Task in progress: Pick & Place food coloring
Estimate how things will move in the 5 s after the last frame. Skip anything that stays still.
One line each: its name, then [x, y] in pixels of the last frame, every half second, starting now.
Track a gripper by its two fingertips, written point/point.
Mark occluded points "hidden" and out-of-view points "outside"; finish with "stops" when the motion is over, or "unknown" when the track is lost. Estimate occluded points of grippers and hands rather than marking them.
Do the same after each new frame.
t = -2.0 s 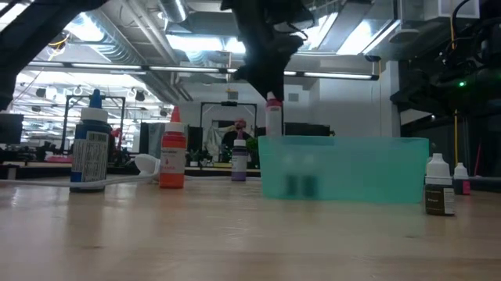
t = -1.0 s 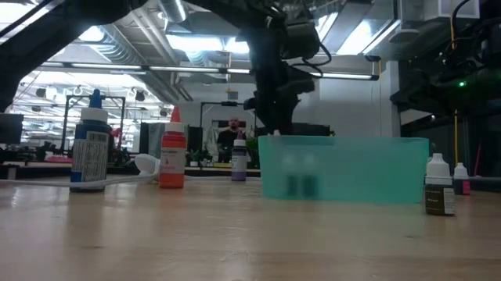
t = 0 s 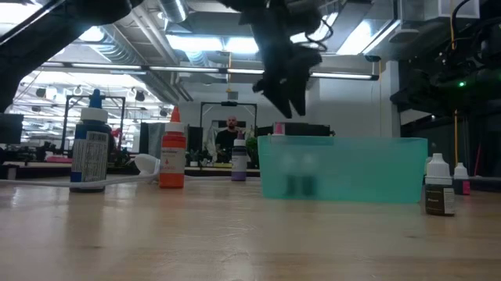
blue food coloring bottle: [91, 143] [91, 143] [91, 143] [91, 143] [91, 143] [91, 143] [91, 143] [91, 143] [90, 143] [93, 131] [124, 112]
robot's left gripper: [290, 119]/[302, 116] [279, 89]/[291, 83] [260, 82]/[275, 78] [223, 83]/[236, 75] [165, 104]/[184, 94] [130, 105]/[157, 98] [92, 118]/[119, 116] [84, 124]/[110, 122] [91, 123]/[101, 123] [94, 113]/[99, 111] [90, 105]/[94, 102]

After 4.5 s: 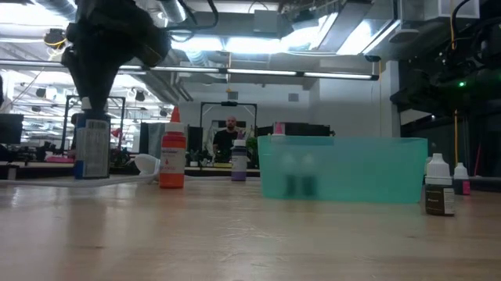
blue food coloring bottle: [93, 131] [124, 112] [155, 94] [208, 101] [261, 109] [274, 132] [277, 153] [282, 154] stops
robot's left gripper: [94, 113]/[99, 111] [90, 105]/[94, 102] [149, 76]/[153, 74] [222, 77]/[227, 75] [264, 93]/[270, 91] [268, 120]/[273, 119] [270, 135]/[274, 136] [272, 135]/[278, 136] [273, 119]/[280, 119] [261, 94]/[274, 85] [202, 110]/[216, 101]

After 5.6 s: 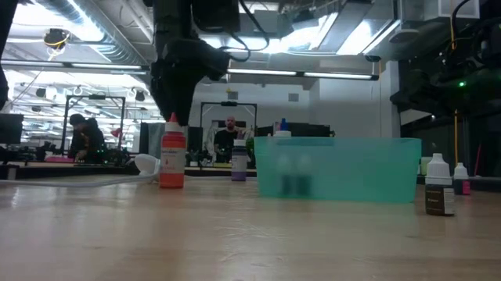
red food coloring bottle: [173, 148] [173, 148] [175, 140] [208, 124] [241, 107] [269, 100] [278, 130] [280, 143] [280, 150] stops
robot's left gripper: [175, 131]/[184, 127] [173, 134]/[179, 132] [177, 125]/[179, 124] [187, 92]/[190, 88] [226, 77]/[229, 72] [269, 84]/[273, 80] [278, 117]/[281, 116] [278, 133]/[281, 132] [276, 131]/[281, 128] [276, 96]/[282, 91] [251, 81]/[263, 77]

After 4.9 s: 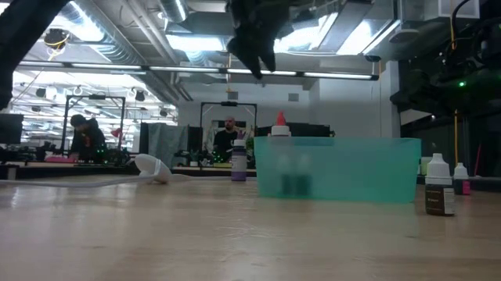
purple food coloring bottle: [240, 156] [240, 156] [240, 156] [240, 156] [240, 156] [239, 156] [233, 139] [218, 91] [234, 82] [250, 73] [272, 95]
robot's left gripper: [260, 79]/[272, 74] [232, 91]/[246, 89] [235, 115]/[251, 112] [235, 140]/[250, 139] [236, 148]/[250, 149] [238, 147]/[245, 148] [233, 129]/[238, 129] [219, 78]/[223, 75] [213, 56]/[215, 51] [247, 56]/[250, 50] [276, 76]/[280, 71]

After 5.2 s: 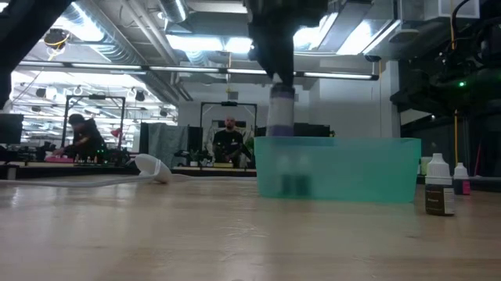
purple food coloring bottle: [281, 108] [280, 130] [279, 152] stops
robot's left gripper: [284, 91]/[288, 87] [288, 122]/[292, 121] [284, 134]/[288, 134] [283, 133]/[289, 134] [288, 84]/[297, 78] [242, 63]/[252, 60] [224, 80]/[239, 79] [248, 110]/[264, 110] [261, 131]/[277, 129] [263, 145]/[278, 145] [267, 149]/[281, 149]

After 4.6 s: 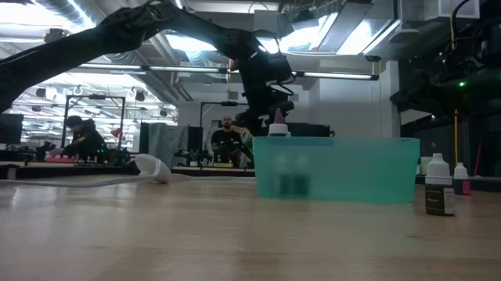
orange food coloring bottle: hidden hidden hidden hidden [249, 111] [243, 95] [236, 78] [238, 68] [276, 80] [283, 111] [284, 136]
robot's left gripper: [264, 145]/[278, 145] [266, 150]/[280, 150] [268, 149]/[277, 150] [263, 143]/[268, 143] [248, 99]/[253, 98] [200, 84]/[202, 82] [195, 68]/[194, 63] [247, 48]/[247, 41] [281, 67]/[285, 60] [290, 90]/[295, 86] [292, 117]/[296, 116]

